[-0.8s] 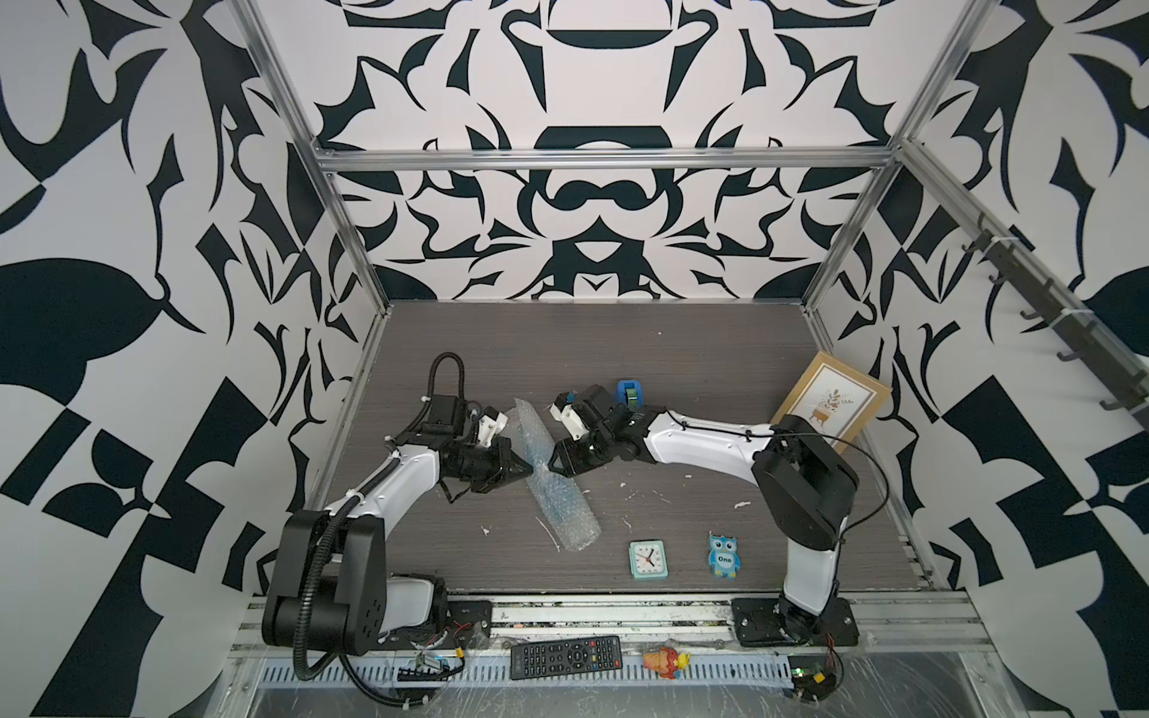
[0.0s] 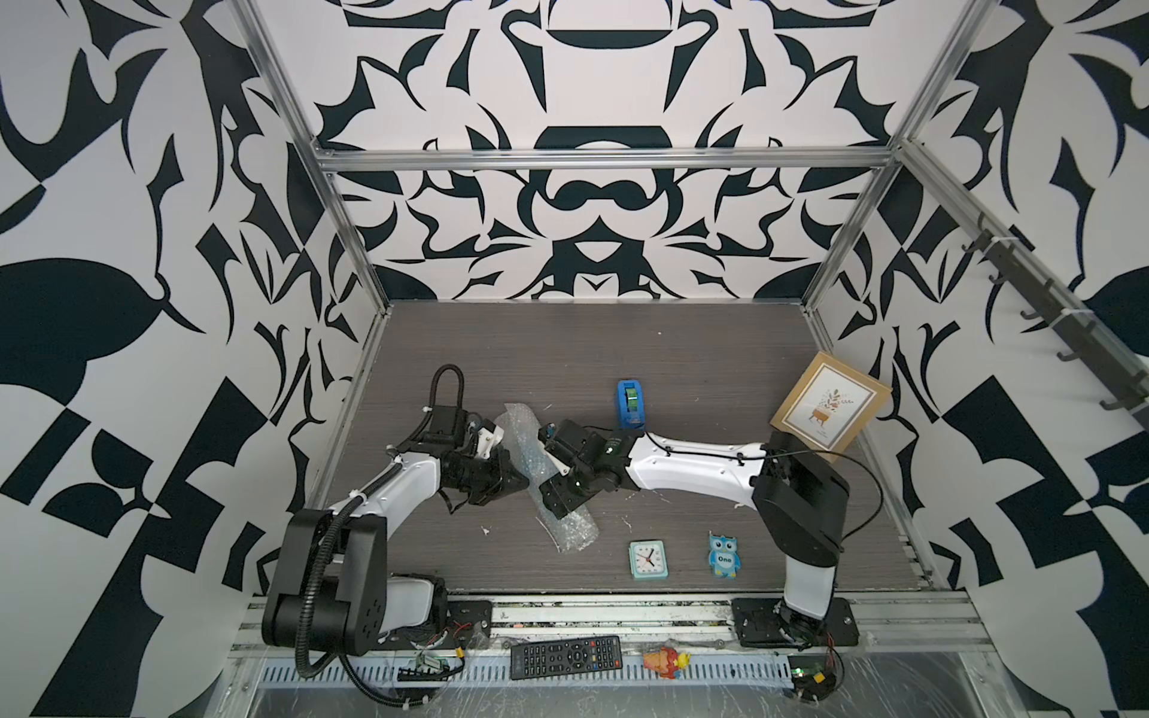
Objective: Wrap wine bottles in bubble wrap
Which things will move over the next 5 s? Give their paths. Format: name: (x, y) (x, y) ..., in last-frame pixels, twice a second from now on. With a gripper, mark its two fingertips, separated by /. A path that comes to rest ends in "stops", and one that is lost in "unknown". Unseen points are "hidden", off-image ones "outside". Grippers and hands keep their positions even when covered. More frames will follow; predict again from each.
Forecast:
bubble-wrapped wine bottle: (548, 479) (548, 479) (549, 477) (548, 476) (554, 472) (562, 465) stops
robot's left gripper: (527, 484)/(527, 483) (527, 487)/(528, 486) (533, 485)/(535, 483) (509, 477)/(520, 469) (536, 489)/(539, 487) (548, 461)/(552, 458) (522, 438)/(530, 432) (446, 398)/(486, 392) (420, 448)/(467, 439) (429, 427)/(473, 421) (436, 410)/(479, 408)
robot's right gripper: (547, 503)/(578, 482) (546, 505)/(572, 488) (549, 501)/(570, 491) (551, 499)/(572, 490) (552, 497)/(573, 491) (552, 486)/(580, 483) (567, 447)/(602, 442) (690, 382)/(741, 379) (733, 426)/(782, 424) (726, 418)/(772, 419) (726, 413)/(772, 415)

